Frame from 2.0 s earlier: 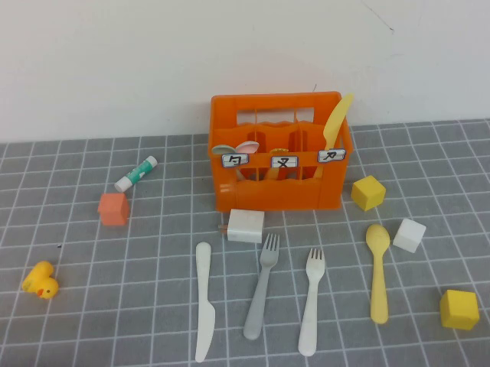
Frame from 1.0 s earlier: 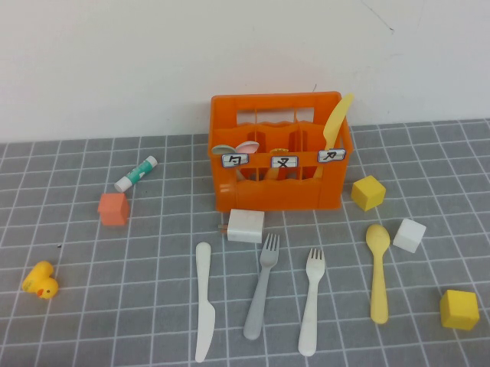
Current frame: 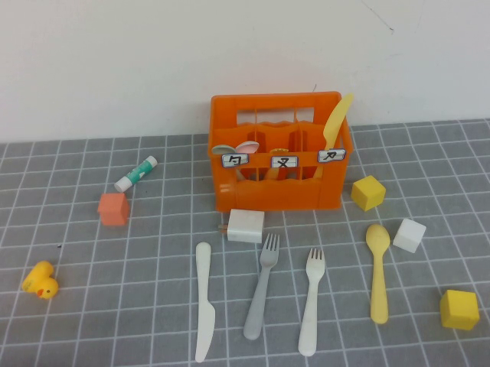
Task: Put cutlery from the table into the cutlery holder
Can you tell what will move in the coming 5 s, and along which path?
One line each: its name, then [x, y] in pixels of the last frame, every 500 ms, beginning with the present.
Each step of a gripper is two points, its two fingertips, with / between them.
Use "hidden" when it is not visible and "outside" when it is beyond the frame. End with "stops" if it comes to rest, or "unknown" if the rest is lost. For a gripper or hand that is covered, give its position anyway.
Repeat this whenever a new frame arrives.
robot's left gripper: outside outside outside outside outside outside outside [56, 256]/[56, 256] [175, 237]/[175, 237] [172, 268]/[172, 268] [198, 256]/[198, 256]

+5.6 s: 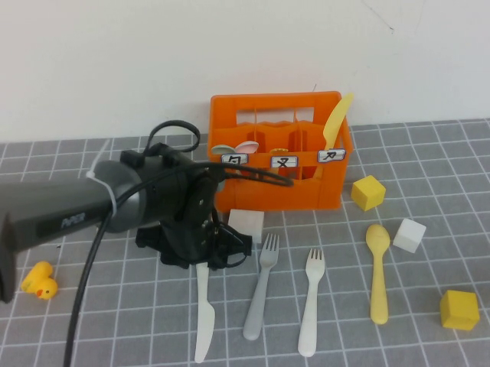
white plastic knife: [204, 303] [193, 304] [187, 302] [185, 301] [184, 300] [184, 300] [184, 300] [184, 300] [184, 299] [183, 297] [181, 295]
robot's left gripper: [193, 262]/[217, 263] [192, 266]/[210, 268] [194, 265]/[203, 266] [196, 259]/[198, 259] [190, 260]/[197, 261] [186, 255]/[209, 259] [186, 247]/[204, 249] [190, 250]/[208, 253] [189, 255]/[207, 257] [191, 255]/[202, 257] [186, 235]/[187, 235]

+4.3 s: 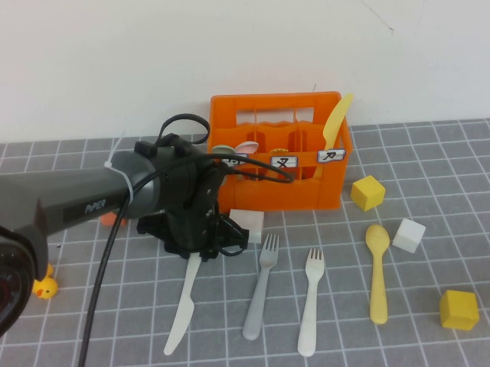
white plastic knife: [185, 299] [181, 294] [181, 296] [181, 297] [182, 296] [184, 295] [187, 293] [169, 276] [154, 234] [203, 126] [272, 46]
robot's left gripper: [190, 256]/[204, 258] [188, 247]/[196, 248] [187, 219]/[187, 219] [172, 245]/[193, 247] [183, 253]/[204, 255] [187, 253]/[209, 256] [195, 255]/[208, 258] [180, 244]/[192, 247] [165, 190]/[178, 193] [192, 47]/[208, 47] outside

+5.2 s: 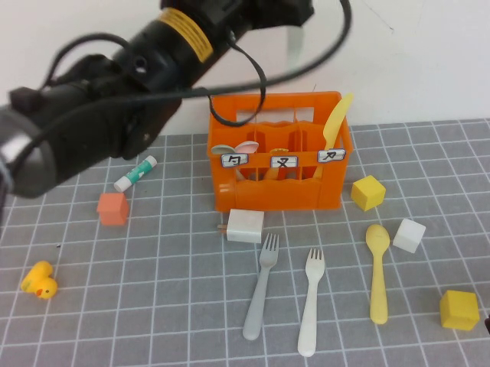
white plastic knife: [296, 32] [331, 46] [330, 83] [315, 106] [320, 144] [322, 159] stops
grey plastic fork: [262, 286] [262, 286] [262, 286] [262, 286] [262, 286] [262, 286] [262, 286] [262, 286] [262, 286] [260, 285] [251, 273]
robot's left gripper: outside outside [321, 41]/[333, 45] [308, 63]/[320, 66] [315, 56]/[336, 64] outside [160, 164]/[161, 164] [230, 249]/[248, 254] [253, 266]/[277, 273] [254, 276]/[271, 282] [252, 274]/[259, 277]

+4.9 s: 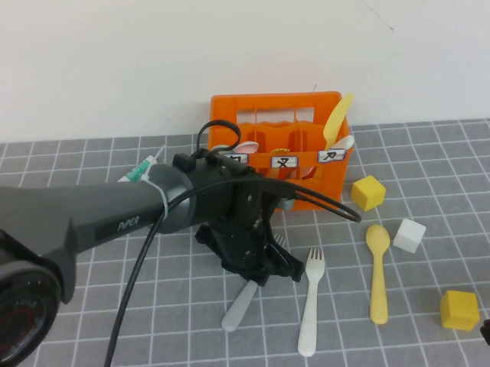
grey plastic fork: [253, 283] [243, 234] [284, 86] [293, 61] [298, 89] [297, 110] [282, 139] [269, 153] stops
robot's left gripper: [254, 275]/[261, 278] [245, 224]/[252, 227] [284, 76]/[292, 78] [291, 52]/[299, 54] [299, 73]/[306, 76] [298, 92]/[305, 94] [286, 105]/[305, 113] outside [54, 3]/[54, 3] [5, 243]/[5, 243] outside
robot's right gripper: outside outside outside outside outside outside outside outside outside [485, 205]/[485, 205] [347, 294]/[347, 294]

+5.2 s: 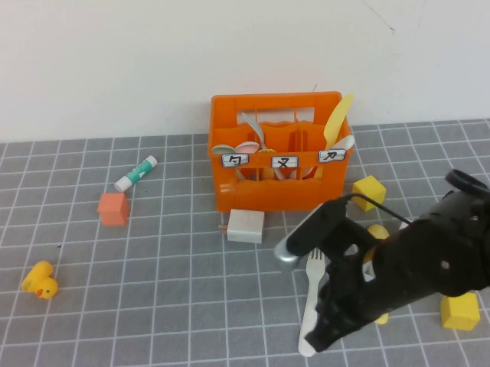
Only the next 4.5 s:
white plastic fork: [312, 302] hidden hidden [320, 302] [325, 303] [325, 303] [325, 303] [327, 300] [314, 281] [286, 164]
robot's right gripper: [323, 309]/[323, 309] [292, 330]/[292, 330] [296, 317]/[296, 317] [305, 340]/[305, 340] [308, 265]/[308, 265] [311, 274]/[323, 259] [292, 282]/[312, 260] [296, 281]/[306, 267] [291, 274]/[301, 261] [255, 139]/[269, 124]

